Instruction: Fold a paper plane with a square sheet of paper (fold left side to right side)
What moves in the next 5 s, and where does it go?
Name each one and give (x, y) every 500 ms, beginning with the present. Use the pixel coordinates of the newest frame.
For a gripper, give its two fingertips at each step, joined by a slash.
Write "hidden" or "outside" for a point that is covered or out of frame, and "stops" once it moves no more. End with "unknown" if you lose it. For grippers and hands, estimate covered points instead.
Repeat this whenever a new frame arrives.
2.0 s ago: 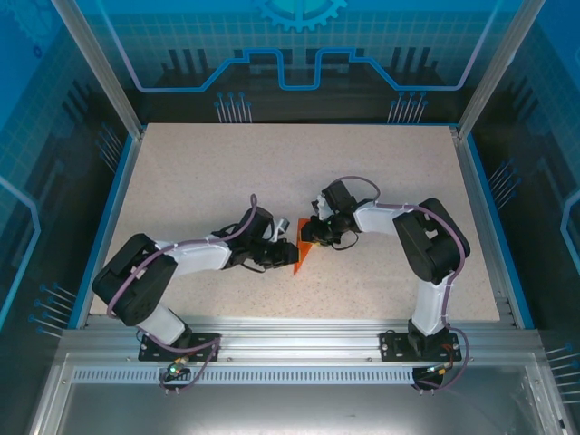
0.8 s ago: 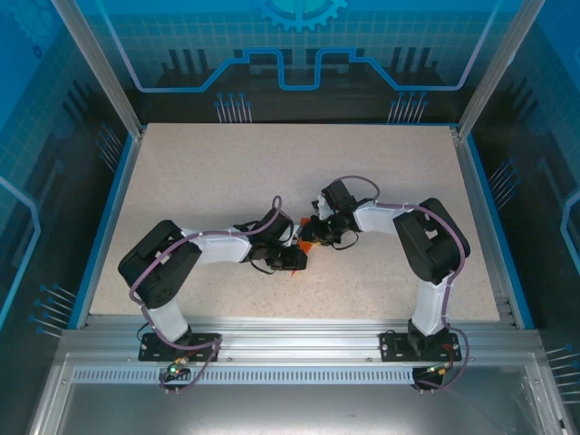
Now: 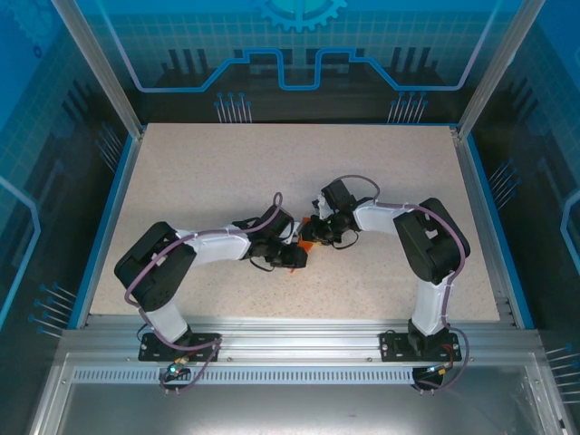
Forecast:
orange paper plane: (306, 237) (307, 237) (310, 236) (312, 235) (312, 234) (314, 233) stops
robot's right gripper: (304, 239)/(309, 241) (304, 240)/(309, 241) (310, 237)/(313, 238) (304, 238)/(306, 238) (302, 246)/(304, 246) (304, 243)/(306, 244) (312, 236)/(314, 237) (327, 223)/(329, 224) (343, 208)/(345, 209) (322, 212)/(326, 213) (317, 225)/(321, 226)

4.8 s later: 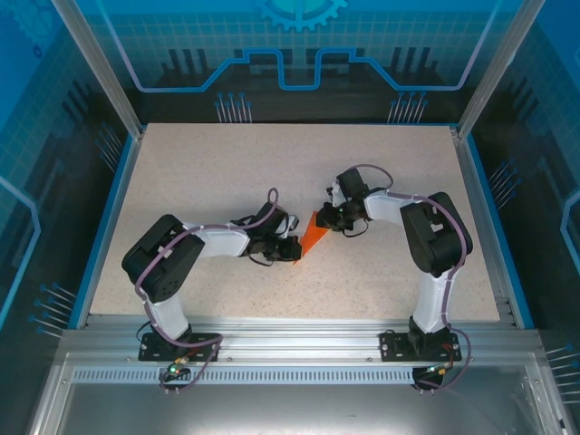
orange paper plane: (316, 231) (315, 231) (315, 231) (315, 231) (316, 231) (317, 231) (317, 231) (318, 232) (306, 229) (306, 241) (322, 243)
robot's left gripper: (298, 256)/(299, 256) (309, 244)/(311, 244) (303, 253)/(305, 253) (300, 259)/(301, 259) (287, 270)/(290, 271) (259, 227)/(277, 227) (247, 228)/(267, 226) (245, 229)/(265, 227) (242, 229)/(262, 227) (235, 229)/(256, 228) (229, 230)/(259, 227)
robot's right gripper: (317, 226)/(320, 226) (317, 225)/(320, 226) (317, 225)/(321, 226) (317, 226)/(321, 226) (317, 225)/(323, 226) (319, 212)/(343, 217) (297, 231)/(324, 229) (315, 238)/(327, 236) (316, 233)/(316, 233) (317, 238)/(317, 238) (336, 237)/(348, 236)

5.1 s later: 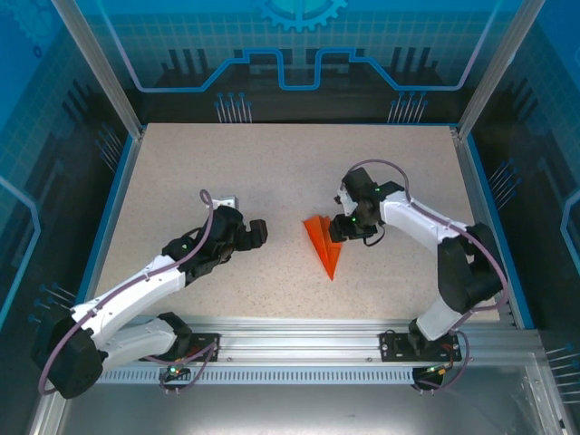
orange paper plane: (325, 243) (325, 243) (324, 241) (321, 237) (318, 233) (321, 217) (325, 202) (327, 189) stops
robot's left gripper: (228, 230)/(259, 226) (231, 230)/(262, 227) (232, 231)/(263, 228) (232, 232)/(264, 229) (232, 232)/(263, 229) (231, 232)/(262, 229) (232, 234)/(263, 232) (233, 236)/(264, 234) (233, 236)/(264, 234) (212, 222)/(244, 215) (178, 219)/(212, 211)
robot's right gripper: (335, 238)/(350, 236) (323, 258)/(340, 255) (319, 256)/(329, 255) (318, 258)/(324, 256) (323, 246)/(323, 246) (328, 196)/(329, 196) (327, 200)/(328, 199) (325, 202)/(329, 202) (320, 202)/(331, 200) (331, 189)/(360, 183) (383, 225)/(417, 226)

